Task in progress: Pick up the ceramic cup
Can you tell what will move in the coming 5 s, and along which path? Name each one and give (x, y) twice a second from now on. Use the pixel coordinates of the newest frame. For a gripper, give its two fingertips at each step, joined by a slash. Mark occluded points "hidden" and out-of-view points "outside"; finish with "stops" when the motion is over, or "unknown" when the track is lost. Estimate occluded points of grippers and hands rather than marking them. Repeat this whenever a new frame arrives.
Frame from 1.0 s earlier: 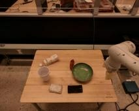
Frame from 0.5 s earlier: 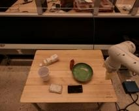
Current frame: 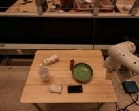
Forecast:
robot's right gripper: (107, 79)/(103, 66) (107, 79)/(103, 66) (106, 78)/(103, 66) (88, 74)/(82, 61) (77, 80)/(67, 68) (71, 76)/(61, 64) (57, 77)/(46, 69) (52, 78)/(40, 73) (50, 77)/(38, 73) (50, 76)/(38, 73) (55, 76)/(44, 72)

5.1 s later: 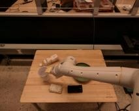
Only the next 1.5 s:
robot's right gripper: (55, 76)/(44, 71) (54, 77)/(44, 72) (54, 75)/(44, 70) (47, 75)/(44, 73)

